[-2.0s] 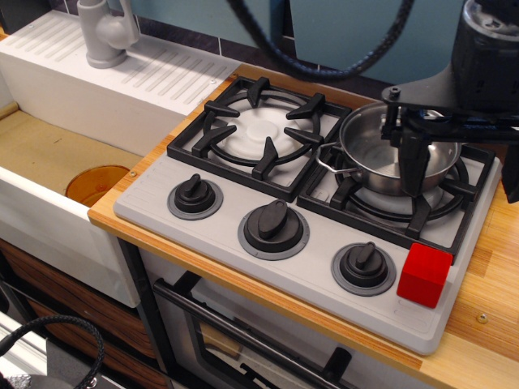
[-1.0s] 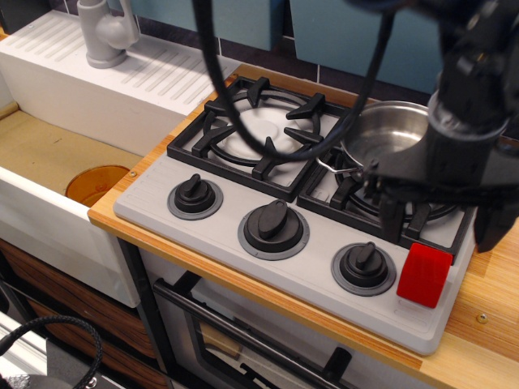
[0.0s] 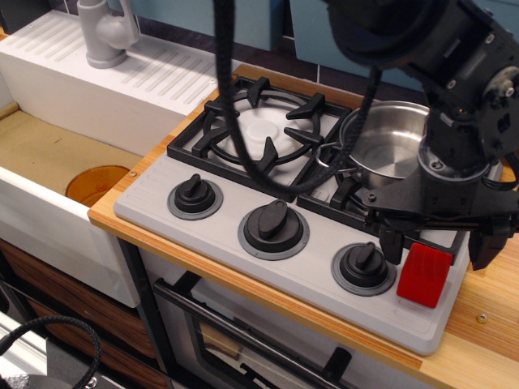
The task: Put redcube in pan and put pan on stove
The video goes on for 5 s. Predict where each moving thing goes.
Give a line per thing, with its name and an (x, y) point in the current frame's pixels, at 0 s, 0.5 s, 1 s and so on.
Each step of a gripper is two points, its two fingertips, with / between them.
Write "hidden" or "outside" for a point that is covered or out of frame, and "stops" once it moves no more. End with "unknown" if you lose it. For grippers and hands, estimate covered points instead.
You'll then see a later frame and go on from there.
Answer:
red cube: (424, 276) (426, 276) (427, 276) (440, 243) (453, 210) (463, 112) (444, 104) (438, 124) (399, 162) stops
black robot gripper: (393, 263)/(478, 269) (395, 274)/(474, 280) (397, 284)/(470, 291) (405, 252)/(478, 259) (414, 219)/(485, 227) (427, 122)/(492, 132) (414, 115)/(471, 122) (414, 128)/(473, 136) (403, 130)/(480, 142) (408, 93)/(487, 111) (365, 56)/(439, 77)

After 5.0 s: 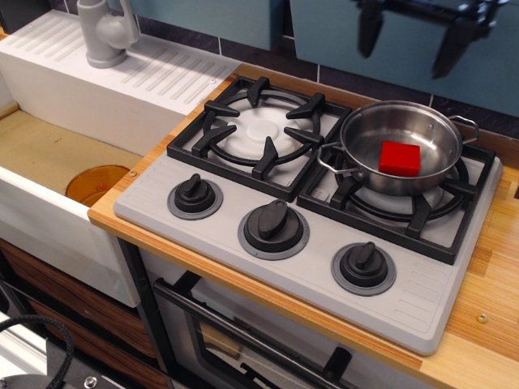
red cube: (399, 162) (399, 162) (399, 162) (399, 163) (400, 164) (434, 167) (490, 152) (421, 103) (367, 98) (312, 93) (284, 114)
silver two-handled pan: (399, 148) (399, 148) (399, 148) (399, 149) (400, 149) (428, 154) (469, 143) (398, 95) (346, 89) (294, 82) (267, 104)
black robot gripper: (365, 56)/(439, 77) (333, 85)/(401, 101) (313, 117)/(377, 130) (320, 139)/(366, 148) (334, 150)/(352, 153) (359, 150)/(378, 154) (397, 127)/(417, 131) (333, 71)/(353, 76) (285, 72)/(303, 77) (236, 73)/(253, 78) (212, 101)/(229, 106)

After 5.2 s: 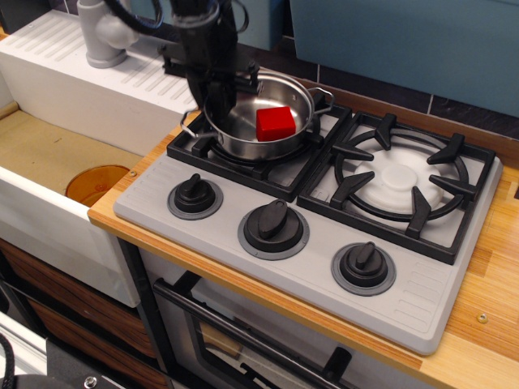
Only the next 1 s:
black robot gripper: (205, 114)/(221, 120) (193, 111)/(240, 124) (198, 49)/(257, 65)

